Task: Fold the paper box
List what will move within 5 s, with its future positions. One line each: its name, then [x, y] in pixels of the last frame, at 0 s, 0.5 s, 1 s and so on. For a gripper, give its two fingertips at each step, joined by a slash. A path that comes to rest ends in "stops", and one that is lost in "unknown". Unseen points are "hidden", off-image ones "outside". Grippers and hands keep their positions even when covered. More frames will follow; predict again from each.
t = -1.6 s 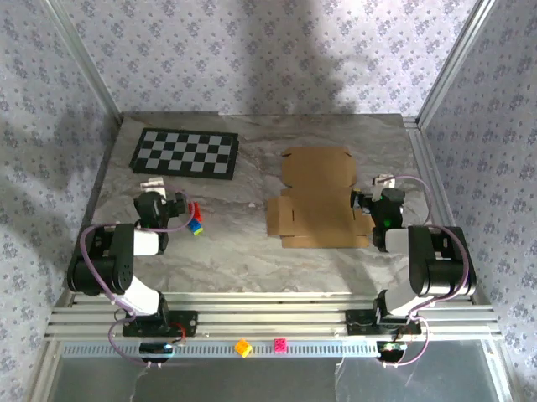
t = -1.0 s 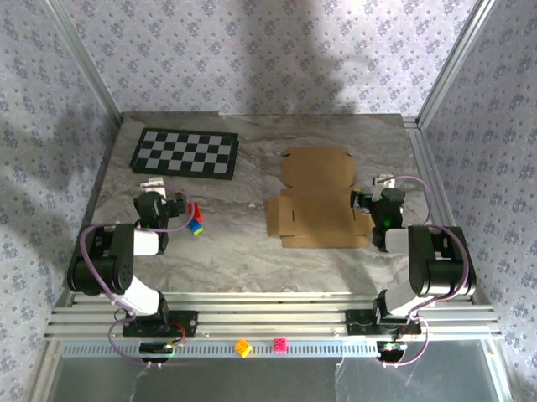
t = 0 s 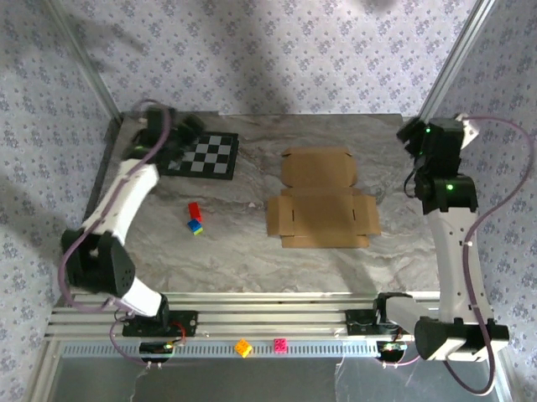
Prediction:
brown cardboard box: [321, 201] [319, 201] [318, 202] [312, 202] [299, 203] [298, 203] [297, 198] [296, 188] [296, 187] [303, 168] [303, 154]
robot's left gripper: [184, 146]/[199, 127] [280, 223]/[296, 215] [284, 201]/[294, 193] [270, 215]/[279, 210] [259, 215]/[268, 209] [259, 215]/[268, 210] [259, 215]/[269, 211] [277, 210]/[299, 223] [288, 210]/[297, 232] [300, 187]/[300, 188] [288, 145]/[288, 146]
robot's right gripper: [414, 126]/[439, 150] [358, 202]/[373, 216] [368, 203]/[379, 218] [370, 197]/[381, 211] [344, 223]/[353, 241] [340, 229]/[344, 243] [343, 228]/[343, 228] [347, 210]/[347, 210] [346, 207]/[347, 207] [360, 145]/[370, 162] [375, 97]/[397, 103]

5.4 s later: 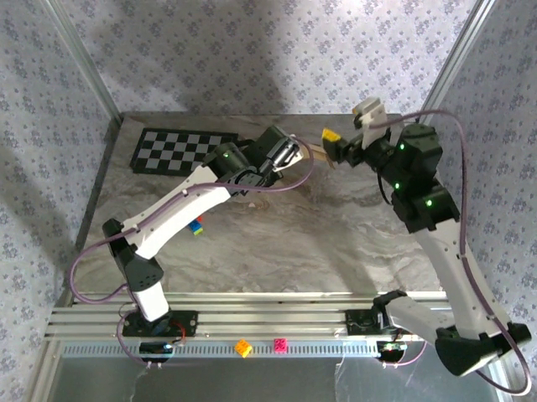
brown cardboard box: [281, 159] [267, 172] [273, 172] [270, 109] [292, 166] [293, 191] [282, 199] [281, 197] [291, 201] [290, 203] [285, 206]
robot's left gripper: [263, 160]/[264, 161] [262, 164]/[262, 165] [257, 159]/[259, 163] [185, 88]/[228, 93] [206, 125]/[231, 116] [249, 145]/[263, 124] [261, 158]/[267, 133] [257, 163]/[258, 153] [256, 168]/[256, 165] [254, 170]/[254, 167] [237, 174]/[242, 155]
robot's right gripper: [326, 130]/[353, 112] [298, 170]/[312, 143] [297, 156]/[297, 156] [329, 108]/[330, 107] [346, 168]/[346, 168] [335, 178]/[335, 177] [324, 177]/[324, 177] [319, 174]/[320, 173] [306, 182]/[315, 170] [291, 177]/[296, 168] [291, 173]/[292, 172]

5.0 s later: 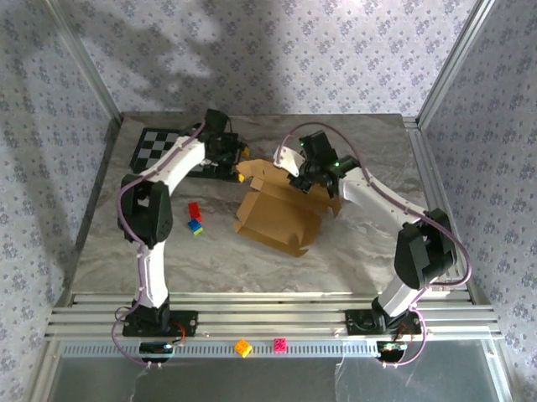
brown cardboard box: [285, 205] [281, 216] [282, 211] [283, 207] [280, 206] [285, 206] [287, 203] [288, 193] [286, 186] [291, 184] [288, 189]
robot's left gripper: [242, 177]/[246, 158] [245, 133]/[252, 121] [257, 145]/[266, 134] [267, 155]/[278, 143] [276, 154]/[277, 154] [245, 153]/[254, 143] [235, 190]/[241, 187] [249, 176]/[258, 173] [256, 161]/[264, 160] [269, 159]/[276, 158] [272, 170]/[279, 171]
robot's right gripper: [291, 173]/[291, 173] [296, 178]/[297, 178] [297, 173]/[297, 173] [298, 168]/[298, 168] [297, 166]/[297, 166] [305, 169]/[306, 169] [310, 174]/[311, 174] [316, 163]/[316, 163] [321, 159]/[321, 159] [324, 160]/[324, 160] [325, 162]/[325, 162]

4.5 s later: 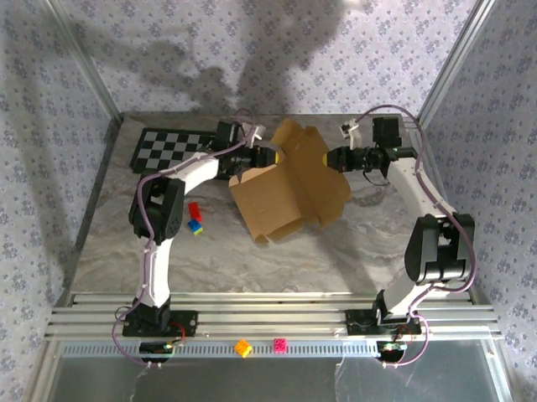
brown cardboard box: [291, 183] [288, 190] [285, 196] [282, 202] [282, 202] [281, 203] [278, 207] [276, 211] [275, 211] [280, 216] [281, 219]
robot's left gripper: [270, 159]/[278, 159] [271, 171]/[278, 172] [231, 150]/[239, 145] [251, 146]/[257, 141] [226, 137]/[237, 137] [255, 149]/[264, 158] [266, 156]/[267, 156] [257, 168]/[259, 168] [235, 165]/[246, 163] [228, 173]/[231, 172] [232, 169]/[237, 168]
robot's right gripper: [324, 159]/[324, 159] [324, 163]/[325, 163] [317, 168]/[317, 168] [311, 169]/[311, 169] [311, 169]/[311, 169] [309, 170]/[309, 170] [306, 170]/[306, 170] [297, 176]/[297, 176] [297, 171]/[297, 171] [302, 178]/[302, 178] [301, 179]/[301, 179]

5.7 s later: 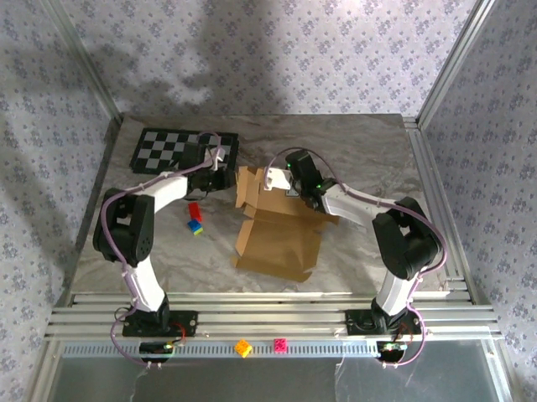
brown cardboard box: [283, 224] [284, 206] [285, 203] [285, 203] [285, 203] [286, 198] [287, 194] [288, 187] stops
robot's left gripper: [231, 181]/[236, 180] [233, 170]/[239, 170] [244, 172]/[250, 174] [254, 173]/[259, 176] [257, 172]/[263, 177] [258, 173]/[264, 176] [258, 171]/[264, 174] [254, 168]/[262, 173] [258, 163]/[265, 166] [261, 163]/[261, 163] [262, 171]/[262, 171]
robot's right gripper: [289, 172]/[289, 172] [286, 156]/[286, 156] [285, 158]/[285, 157] [287, 159]/[287, 158] [287, 159]/[287, 158] [288, 159]/[288, 158] [288, 159]/[288, 158] [287, 161]/[288, 161] [288, 159]/[288, 158] [289, 158]/[289, 157] [289, 156]/[291, 153]

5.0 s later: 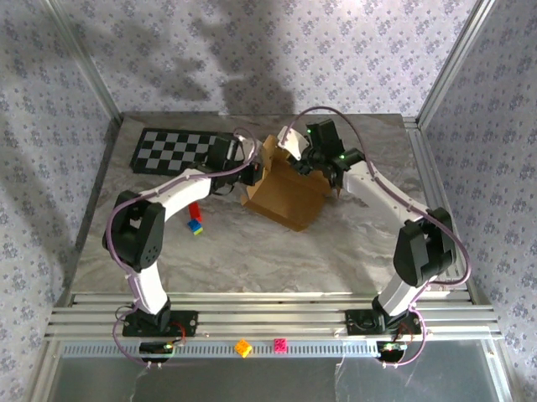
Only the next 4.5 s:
brown cardboard box: [290, 184] [293, 180] [297, 178] [297, 183] [297, 202] [299, 199] [293, 198] [291, 186] [292, 180] [292, 180]
robot's left gripper: [262, 171]/[262, 171] [245, 151]/[255, 150] [253, 152]/[262, 150] [249, 151]/[260, 149] [236, 146]/[253, 142] [253, 165]/[270, 164] [254, 167]/[254, 167] [247, 157]/[247, 157] stops
robot's right gripper: [289, 156]/[291, 154] [299, 153]/[303, 149] [348, 158]/[357, 166] [343, 166]/[344, 166] [340, 172]/[340, 172] [340, 171]/[340, 171] [338, 168]/[339, 168] [331, 126]/[345, 141] [299, 132]/[302, 151] [302, 123]/[303, 140]

